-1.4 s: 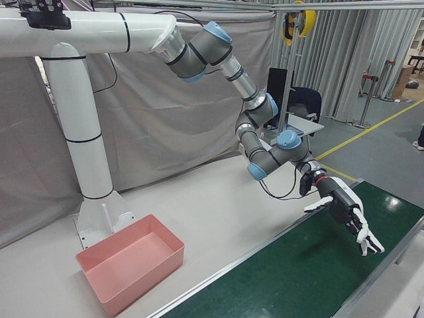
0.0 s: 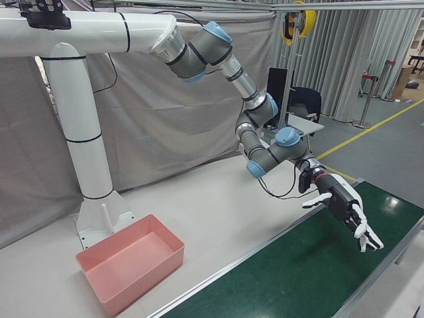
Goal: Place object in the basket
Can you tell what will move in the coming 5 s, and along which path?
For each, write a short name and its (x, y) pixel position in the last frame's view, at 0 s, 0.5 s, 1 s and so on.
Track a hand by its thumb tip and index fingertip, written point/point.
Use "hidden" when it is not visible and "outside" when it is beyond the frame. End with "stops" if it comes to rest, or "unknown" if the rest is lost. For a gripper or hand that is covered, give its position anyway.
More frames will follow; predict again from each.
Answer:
red and yellow plush toy: hidden hidden hidden hidden hidden hidden (189, 317) (197, 317) (207, 317) (217, 317) (227, 316)

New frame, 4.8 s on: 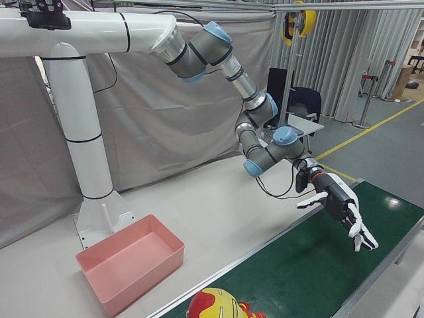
red and yellow plush toy: (223, 317) (233, 313) (243, 308) (252, 302) (261, 296) (268, 290) (275, 284) (283, 278) (290, 273) (293, 267) (292, 262)
five-fingered robot hand: (296, 206)/(356, 251) (296, 207)/(356, 252) (297, 207)/(356, 252) (296, 209)/(355, 254) (294, 213)/(354, 258) (289, 217)/(351, 256) (284, 222)/(345, 260) (277, 228)/(337, 269) (269, 234)/(326, 277) (264, 239)/(314, 278) (263, 243)/(304, 271)

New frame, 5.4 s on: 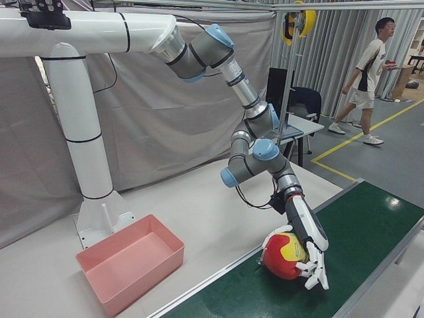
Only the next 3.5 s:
red and yellow plush toy: (291, 258) (265, 235) (236, 217) (195, 218) (153, 220) (140, 228) (146, 239) (151, 250)
five-fingered robot hand: (263, 246)/(297, 266) (245, 219)/(268, 243) (223, 197)/(236, 226) (186, 199)/(189, 228) (150, 201)/(142, 230) (137, 199)/(126, 231) (139, 195)/(128, 233) (140, 191)/(131, 234)

